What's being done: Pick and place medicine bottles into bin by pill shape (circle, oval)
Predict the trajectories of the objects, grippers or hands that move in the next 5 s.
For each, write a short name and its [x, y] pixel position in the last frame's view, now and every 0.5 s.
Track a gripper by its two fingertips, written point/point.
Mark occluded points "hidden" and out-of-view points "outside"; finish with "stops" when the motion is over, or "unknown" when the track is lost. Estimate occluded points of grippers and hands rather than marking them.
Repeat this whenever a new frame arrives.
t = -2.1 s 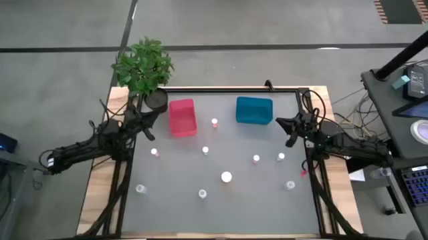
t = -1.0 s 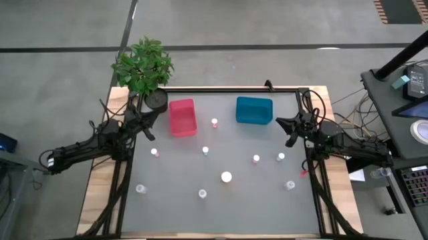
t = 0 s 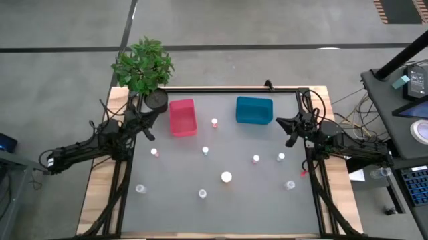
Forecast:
robot's left gripper: [162, 112]/[162, 112] [162, 112]/[162, 112] [162, 112]/[162, 112] [162, 112]/[162, 112] [162, 112]/[162, 112] [160, 110]/[160, 110] [158, 105]/[158, 105] [157, 102]/[157, 102] stops
robot's right gripper: [274, 121]/[274, 121] [274, 121]/[274, 121] [274, 121]/[274, 121] [274, 121]/[274, 121] [274, 121]/[274, 121] [273, 123]/[273, 123] [274, 117]/[274, 117] [267, 114]/[267, 114] [256, 122]/[256, 122] [250, 140]/[250, 140] [262, 146]/[262, 146]

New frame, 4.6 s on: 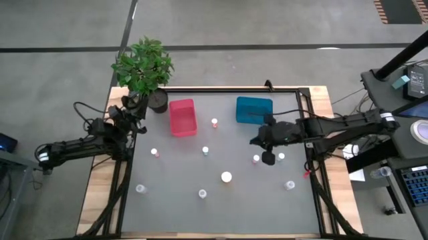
small white-capped bottle with pink pills: [256, 159] [256, 159] [256, 159] [256, 159] [256, 159] hidden hidden hidden hidden [255, 107] [253, 106]
robot's right gripper: [251, 143]/[251, 143] [264, 146]/[264, 146] [264, 157]/[264, 157] [253, 161]/[260, 158] [252, 161]/[260, 156] [254, 159]/[258, 157] [253, 156]/[257, 154] [246, 127]/[249, 124] [254, 104]/[257, 102] stops

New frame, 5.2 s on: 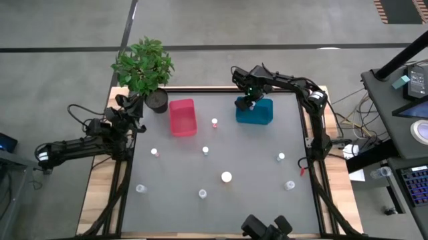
robot's left gripper: [149, 98]/[149, 98] [149, 98]/[149, 98] [149, 98]/[149, 98] [153, 99]/[153, 99] [161, 106]/[161, 106] [174, 105]/[174, 105] [195, 119]/[195, 119] [221, 125]/[221, 125] [233, 135]/[233, 135] [233, 144]/[233, 144] [228, 169]/[228, 169]
robot's right gripper: [250, 105]/[254, 102] [249, 103]/[254, 99] [242, 107]/[248, 102] [236, 136]/[238, 128] [249, 135]/[250, 125] [261, 135]/[263, 125] [270, 134]/[271, 124] [277, 136]/[278, 125] [284, 136]/[285, 125] [294, 136]/[297, 125] [297, 134]/[301, 124]

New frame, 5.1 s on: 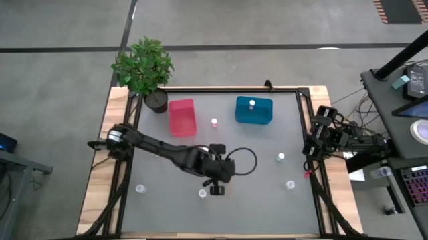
robot's left gripper: [229, 172]/[229, 172] [231, 178]/[231, 178] [229, 176]/[230, 184] [231, 172]/[231, 187] [229, 171]/[228, 185] [228, 169]/[228, 183] [229, 171]/[229, 184] [228, 173]/[228, 182] [221, 157]/[221, 167] [194, 116]/[199, 123] [185, 102]/[192, 106]
robot's right gripper: [298, 134]/[301, 123] [294, 136]/[296, 125] [293, 137]/[294, 126] stops

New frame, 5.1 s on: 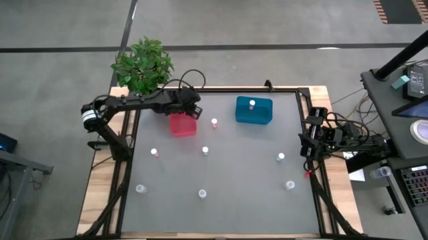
robot's left gripper: [184, 102]/[191, 106] [182, 104]/[189, 107] [183, 104]/[190, 107] [183, 105]/[190, 108] [183, 105]/[191, 108] [182, 99]/[191, 104] [197, 108]/[204, 117] [208, 145]/[207, 158] [205, 151]/[203, 164] [192, 140]/[192, 154] [181, 128]/[183, 141]
robot's right gripper: [290, 135]/[292, 124] [290, 135]/[292, 124] [291, 135]/[292, 124] [291, 135]/[292, 124] [291, 135]/[293, 124] [291, 135]/[292, 124] [277, 131]/[279, 121] [257, 132]/[259, 122] [242, 137]/[242, 128] [232, 138]/[234, 130] [221, 130]/[223, 122]

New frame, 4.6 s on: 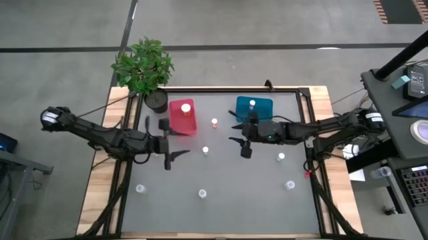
robot's left gripper: [189, 135]/[190, 149] [180, 128]/[182, 141] stops
robot's right gripper: [229, 136]/[231, 128] [219, 131]/[221, 122] [215, 130]/[217, 122] [215, 130]/[218, 122] [213, 124]/[217, 117] stops

